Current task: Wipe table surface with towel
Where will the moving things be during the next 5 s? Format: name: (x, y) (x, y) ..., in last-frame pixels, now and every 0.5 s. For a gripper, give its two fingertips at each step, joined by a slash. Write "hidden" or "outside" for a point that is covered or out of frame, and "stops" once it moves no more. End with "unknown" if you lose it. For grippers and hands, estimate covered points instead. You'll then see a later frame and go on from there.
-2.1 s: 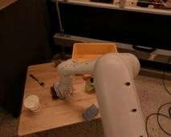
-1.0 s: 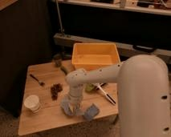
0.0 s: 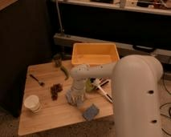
light blue towel: (75, 98) (66, 95) (60, 104) (67, 112) (80, 106) (79, 98) (71, 94) (65, 98) (63, 107) (73, 107) (75, 101)
green can: (90, 86) (90, 86) (90, 86) (90, 86) (90, 86) (90, 85) (87, 86) stops
white and black dish brush: (104, 92) (104, 92) (104, 92) (104, 92) (104, 92) (103, 92) (102, 94) (101, 95) stops
robot's right gripper: (75, 101)/(76, 101) (67, 100)/(68, 99) (61, 109)/(62, 108) (69, 116)/(70, 115) (80, 108)/(81, 108) (78, 101)/(79, 101) (67, 97)/(68, 97) (59, 102)/(60, 101) (61, 112)/(62, 111) (72, 109)/(73, 108) (74, 105)/(76, 104)

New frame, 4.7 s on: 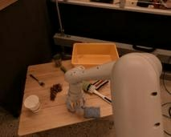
light blue towel: (76, 105) (74, 98) (64, 94) (59, 101) (66, 104) (74, 106) (74, 101) (69, 96) (62, 100) (57, 110) (67, 110)
bunch of dark grapes: (55, 91) (55, 91) (55, 91) (54, 92) (54, 92) (54, 92) (53, 92) (53, 92) (52, 93) (51, 94) (51, 94)
robot's right gripper: (74, 107)/(75, 107) (71, 102)/(72, 102) (59, 98)/(60, 98) (50, 104)/(51, 103) (61, 113)/(62, 112) (74, 113)/(75, 112) (72, 106)/(73, 106) (64, 101)/(65, 100) (54, 102)/(55, 102) (52, 114)/(53, 113) (66, 115)/(67, 114)

